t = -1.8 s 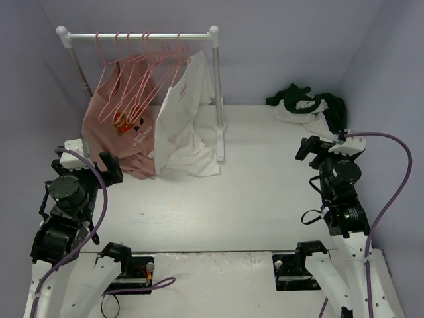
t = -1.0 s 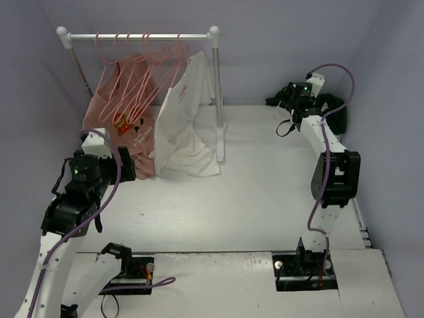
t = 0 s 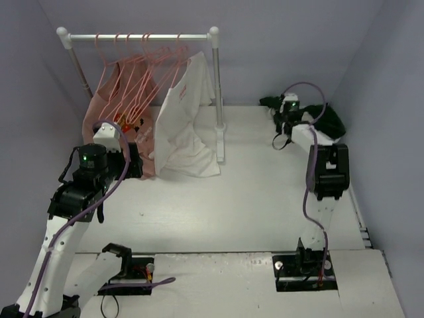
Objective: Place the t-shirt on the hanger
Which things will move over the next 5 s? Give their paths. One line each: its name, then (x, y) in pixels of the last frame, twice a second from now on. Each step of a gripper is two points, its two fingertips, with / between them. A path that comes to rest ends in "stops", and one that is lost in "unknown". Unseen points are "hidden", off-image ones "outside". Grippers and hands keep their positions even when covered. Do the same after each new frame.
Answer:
green and white t-shirt: (307, 120) (249, 163) (222, 183) (221, 183) (221, 183) (218, 165) (217, 171) (217, 189) stops
robot's left gripper: (117, 161)/(141, 161) (123, 167)/(145, 167) (152, 171)/(171, 171) (193, 173)/(212, 177) (204, 186)/(204, 186) (180, 150)/(180, 150) (167, 177)/(167, 177) (161, 187)/(171, 187) (162, 211)/(171, 209) (170, 216)/(170, 216) (167, 182)/(167, 182)
robot's right gripper: (279, 126)/(280, 126) (193, 195)/(205, 188) (222, 158)/(242, 153) (238, 172)/(257, 168) (250, 173)/(255, 172) (258, 142)/(258, 142) (268, 159)/(284, 157) (239, 180)/(256, 175) (229, 201)/(244, 196) (241, 202)/(251, 202) (249, 185)/(249, 185)

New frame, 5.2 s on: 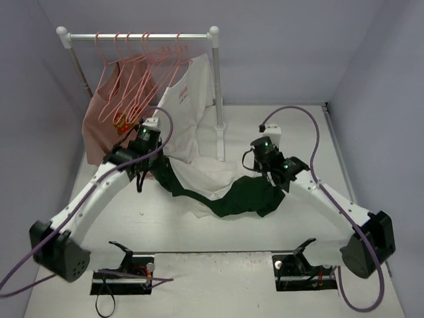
robot's left gripper: (162, 163)/(162, 163) (162, 145)/(175, 145) (153, 177)/(166, 178) (153, 178)/(166, 180) (165, 171)/(177, 175) (173, 162)/(185, 166) (162, 128)/(177, 130) (129, 78)/(141, 80) (141, 91)/(148, 93) (142, 93)/(149, 94) (143, 96)/(149, 98)
robot's right gripper: (259, 162)/(259, 162) (220, 196)/(230, 189) (211, 216)/(220, 207) (221, 207)/(221, 207) (230, 167)/(230, 167) (231, 163)/(231, 163) (228, 157)/(239, 154) (237, 156)/(251, 152) (237, 168)/(252, 164) stops

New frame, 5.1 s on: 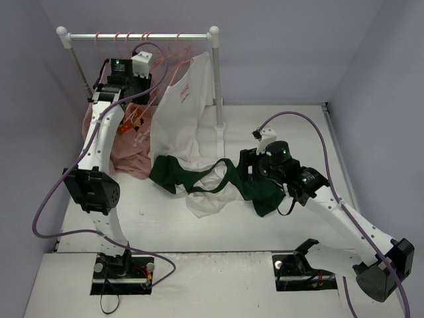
pink plastic hanger: (155, 77) (154, 77) (152, 73) (147, 70) (137, 68) (148, 97) (166, 155) (171, 172) (180, 176) (188, 173) (190, 170)
robot's left gripper: (145, 97)/(148, 97) (151, 98)/(151, 98) (146, 85)/(146, 85) (142, 83)/(142, 83) (124, 81)/(124, 81) (136, 127)/(136, 127) (147, 173)/(147, 173) (152, 187)/(152, 187) (164, 189)/(164, 189) (171, 183)/(171, 183) (171, 180)/(171, 180)
robot's right gripper: (236, 170)/(252, 166) (236, 171)/(252, 166) (236, 171)/(251, 166) (235, 172)/(250, 167) (234, 173)/(249, 168) (234, 178)/(249, 177) (225, 169)/(238, 168) (232, 168)/(240, 167) (240, 166)/(240, 166) (237, 163)/(237, 163) (237, 162)/(237, 162)

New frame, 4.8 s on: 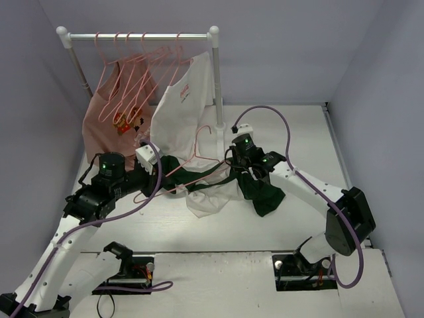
green and white t-shirt: (217, 184) (217, 184) (220, 176) (221, 162) (223, 160) (224, 168) (225, 170) (227, 169) (231, 168) (234, 167) (239, 169)
pink plastic hanger: (187, 170) (193, 170) (205, 153) (213, 132) (222, 130) (225, 143) (227, 150) (232, 148) (235, 147) (237, 147) (242, 150)
robot's left gripper: (170, 179)/(170, 179) (176, 179)/(176, 179) (189, 162)/(189, 162) (198, 142)/(198, 142) (209, 138)/(209, 138) (213, 155)/(213, 155) (215, 160)/(215, 160) (219, 159)/(219, 159) (222, 157)/(222, 157) stops
robot's right gripper: (237, 162)/(237, 162) (236, 160)/(236, 160) (239, 138)/(239, 138) (238, 113)/(238, 113) (228, 112)/(228, 112) (220, 137)/(220, 137) (221, 147)/(223, 145) (228, 146)/(242, 137) (255, 129)/(273, 119) (258, 138)/(270, 125) (258, 141)/(259, 140)

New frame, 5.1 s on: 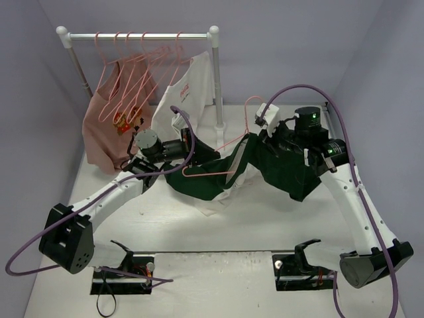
pink plastic hanger: (242, 150) (243, 140) (244, 136) (243, 137) (245, 135) (245, 135) (245, 135) (249, 136) (250, 137) (253, 141) (255, 146)
robot's left gripper: (223, 154)/(223, 154) (223, 147)/(223, 147) (227, 142)/(227, 142) (223, 123)/(225, 127) (190, 107)/(200, 111) (217, 160)/(224, 161) (218, 163)/(223, 164) (222, 168)/(227, 169) (225, 168)/(226, 168) (213, 162)/(213, 162) (196, 133)/(196, 133)
robot's right gripper: (258, 142)/(259, 141) (258, 132)/(259, 130) (254, 127)/(256, 124) (250, 129)/(250, 128) (252, 128)/(252, 127) (252, 128)/(252, 127) (252, 128)/(252, 128) (253, 130)/(253, 130) (254, 130)/(254, 130) (259, 133)/(259, 133) (264, 140)/(264, 140)

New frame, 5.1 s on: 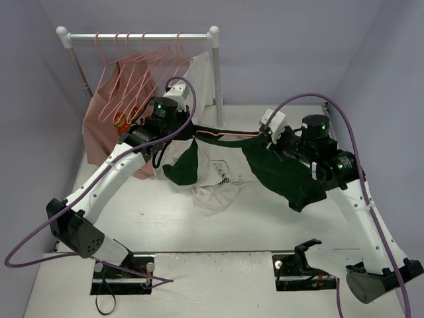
green and white t-shirt: (241, 168) (239, 165) (232, 151) (229, 141) (226, 157) (223, 147) (223, 148) (223, 151) (223, 155) (223, 159) (224, 162)
pink plastic hanger: (256, 146) (253, 140) (246, 119) (240, 107) (232, 129) (232, 116) (232, 115) (232, 120) (230, 127) (229, 132) (229, 134)
robot's left gripper: (195, 129)/(195, 129) (201, 134)/(201, 134) (204, 100)/(204, 100) (207, 102)/(207, 102) (211, 125)/(211, 125) (208, 105)/(208, 105) (203, 101)/(209, 108) (184, 95)/(193, 112) (189, 112)/(194, 129) (197, 126)/(198, 134) (200, 141)/(200, 141)
robot's right gripper: (263, 142)/(264, 142) (259, 138)/(259, 138) (251, 106)/(251, 106) (239, 104)/(239, 104) (234, 120)/(235, 120) (236, 105)/(236, 105) (236, 105)/(236, 104) (233, 110)/(233, 110) (230, 118)/(230, 118) (229, 123)/(229, 123) (229, 128)/(229, 128)

